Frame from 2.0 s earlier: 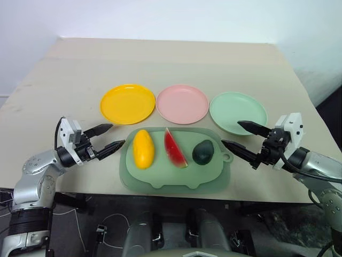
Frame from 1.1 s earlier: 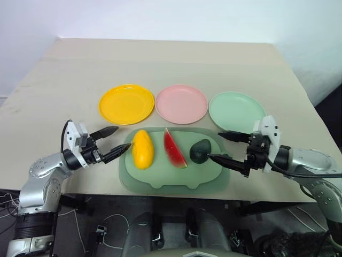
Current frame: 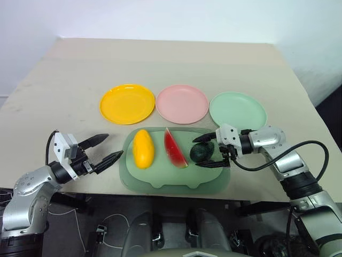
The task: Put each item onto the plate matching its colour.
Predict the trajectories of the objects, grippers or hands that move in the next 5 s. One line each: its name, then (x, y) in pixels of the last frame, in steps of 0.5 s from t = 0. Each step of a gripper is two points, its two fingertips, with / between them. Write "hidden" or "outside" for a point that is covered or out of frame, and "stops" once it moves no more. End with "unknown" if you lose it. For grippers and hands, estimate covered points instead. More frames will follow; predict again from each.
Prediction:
dark green avocado: (202, 152) (203, 149) (203, 152) (205, 144) (207, 136) (224, 116) (233, 115) (238, 116) hidden (236, 114) (236, 114)
left gripper: (109, 134)/(123, 151) (110, 132)/(124, 148) (110, 131)/(125, 147) (110, 130)/(125, 146) (110, 129)/(125, 145) (115, 130)/(128, 149) (121, 133)/(133, 153) (125, 133)/(136, 155) (129, 129)/(141, 152) (133, 128)/(144, 150) (134, 128)/(145, 149)
right gripper: (192, 141)/(195, 164) (196, 142)/(197, 149) (199, 135)/(198, 157) (200, 132)/(198, 151) (200, 129)/(198, 146) (218, 107)/(212, 121) (230, 105)/(222, 115) (246, 93)/(229, 105) (190, 122)/(177, 133) (181, 145)/(167, 157) (176, 144)/(164, 157)

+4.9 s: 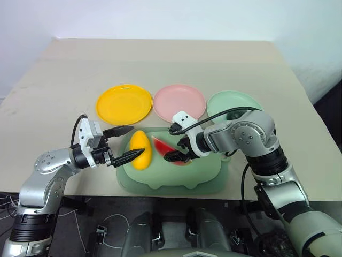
red watermelon slice: (170, 152) (172, 151) (185, 95) (176, 99) (171, 101) (173, 101) (176, 101) (179, 101) stops
yellow mango: (140, 150) (140, 150) (136, 152) (134, 152) (134, 152) (136, 151) (138, 151) (140, 149) (148, 148) (148, 143) (135, 121)
left gripper: (134, 127)/(145, 149) (133, 129)/(143, 151) (129, 131)/(140, 153) (128, 131)/(140, 153) (128, 129)/(140, 151) (127, 128)/(139, 149) (128, 129)/(140, 150) (131, 132)/(147, 145) (139, 139)/(156, 148) (139, 140)/(157, 148) (125, 119)/(143, 127)
right gripper: (177, 144)/(164, 157) (173, 145)/(166, 157) (188, 92)/(180, 100) (181, 95)/(169, 103) (182, 86)/(168, 96) (198, 89)/(185, 105) (201, 113)/(189, 132) (201, 115)/(188, 134) (202, 112)/(189, 131) (204, 114)/(190, 132) (201, 120)/(188, 139)

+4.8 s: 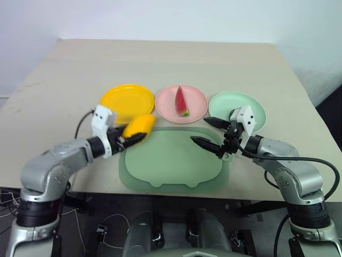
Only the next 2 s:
yellow mango: (138, 128) (129, 111) (123, 102) stops
left gripper: (128, 126)/(147, 134) (121, 110)/(138, 116) (115, 95)/(132, 102) (110, 98)/(128, 110) (106, 118)/(122, 133)
right gripper: (203, 119)/(190, 137) (198, 122)/(186, 141) (195, 123)/(183, 143) (197, 123)/(185, 144) (201, 124)/(188, 143)

